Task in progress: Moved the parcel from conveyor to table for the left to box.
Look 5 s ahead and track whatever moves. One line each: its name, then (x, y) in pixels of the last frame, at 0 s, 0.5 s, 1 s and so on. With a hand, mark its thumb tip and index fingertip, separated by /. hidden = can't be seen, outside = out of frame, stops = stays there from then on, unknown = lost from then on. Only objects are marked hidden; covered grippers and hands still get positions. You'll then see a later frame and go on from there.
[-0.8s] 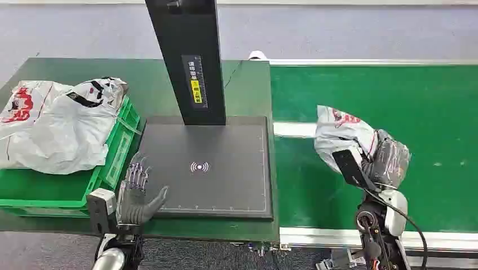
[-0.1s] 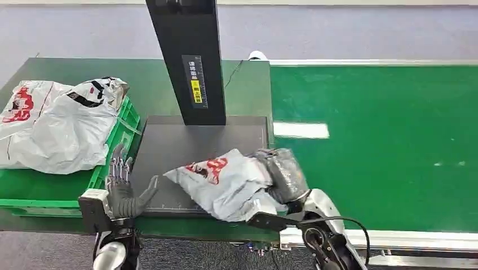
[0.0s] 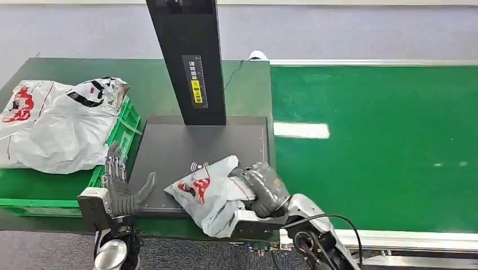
white plastic parcel with red print: (215, 196) (215, 203) (218, 205) (222, 206) (225, 207) (227, 208) (227, 208) (185, 189) (127, 178) (76, 176) (67, 170)
left robot hand: (153, 173)/(116, 142) (155, 172)/(117, 142) (183, 193)/(158, 150) (192, 210)/(183, 167) (190, 212)/(193, 186) (189, 209)/(193, 194) (188, 207)/(190, 195) (138, 190)/(139, 169) (77, 177)/(73, 150) (25, 166)/(18, 142) (15, 157)/(9, 141)
right robot hand: (240, 200)/(229, 175) (231, 210)/(220, 192) (237, 208)/(229, 189) (242, 204)/(235, 175) (246, 201)/(239, 160) (249, 200)/(244, 153) (255, 198)/(250, 148) (264, 182)/(287, 134) (273, 172)/(313, 127) (278, 176)/(320, 133) (279, 179)/(321, 137)

